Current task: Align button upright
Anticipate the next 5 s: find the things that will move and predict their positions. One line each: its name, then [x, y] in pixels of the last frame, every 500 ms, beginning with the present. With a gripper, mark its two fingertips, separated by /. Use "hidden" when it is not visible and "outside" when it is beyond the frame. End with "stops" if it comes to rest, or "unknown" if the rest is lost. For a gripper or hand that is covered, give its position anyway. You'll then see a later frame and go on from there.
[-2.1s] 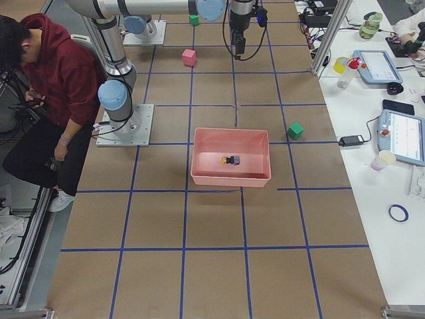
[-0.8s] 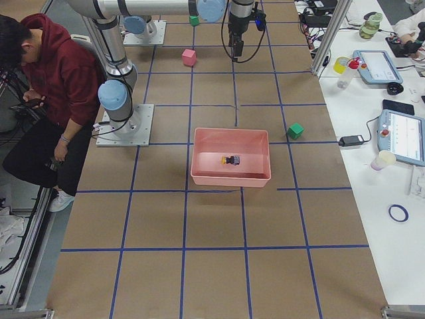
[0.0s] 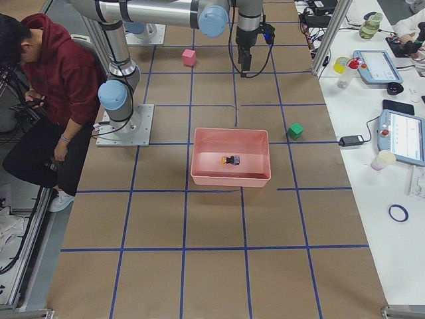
black button with yellow cap: [231, 160] [231, 160] [231, 160] [231, 160] [231, 160] [231, 160] [232, 157] [235, 152] [242, 142] [248, 114] [253, 88]
robot's right gripper: [241, 64]/[243, 77] [247, 100]/[249, 115] [243, 127]/[245, 143] [239, 135]/[240, 152] [237, 142]/[237, 158] [235, 148]/[234, 164] [233, 153]/[233, 160] [238, 150]/[237, 157] [246, 136]/[247, 143] [254, 106]/[255, 113] [257, 83]/[257, 88]

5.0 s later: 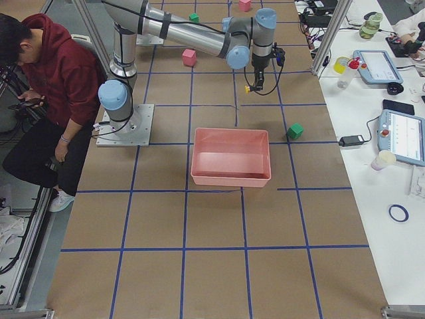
black button with yellow cap: [253, 88] [254, 80] [254, 71] [253, 67] [251, 67] stops
robot's right gripper: [257, 84]/[257, 89] [260, 72]/[260, 77] [259, 64]/[259, 69] [255, 62]/[255, 67] [253, 61]/[253, 66] [253, 56]/[252, 67] [254, 49]/[254, 61] [252, 44]/[250, 58] [239, 40]/[239, 53] [231, 41]/[232, 54] [230, 45]/[230, 57]

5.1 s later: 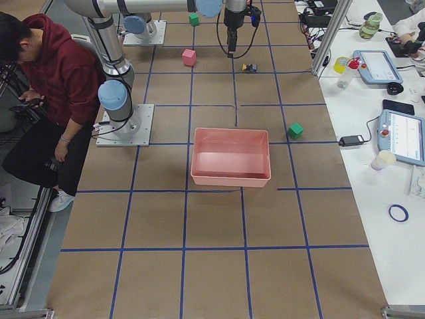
robot's left gripper: outside outside outside/[225, 3] [235, 17]/[236, 25] [244, 34]/[245, 42] [251, 51]/[253, 58] [248, 58]/[249, 66] [245, 63]/[246, 71] [246, 65]/[246, 71] [250, 62]/[251, 66] [254, 52]/[254, 57]

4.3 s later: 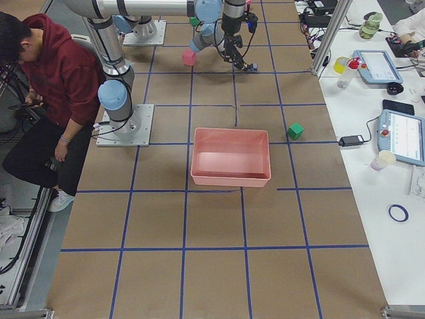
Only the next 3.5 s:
black button with yellow cap: [250, 67] [246, 64] [241, 62] [237, 61] [236, 63] stops
robot's left gripper: [247, 65]/[248, 69] [255, 56]/[255, 60] [245, 53]/[246, 57] [232, 58]/[236, 61] [232, 61]/[237, 64] [232, 63]/[237, 65] [231, 60]/[239, 65] [234, 35]/[245, 41]

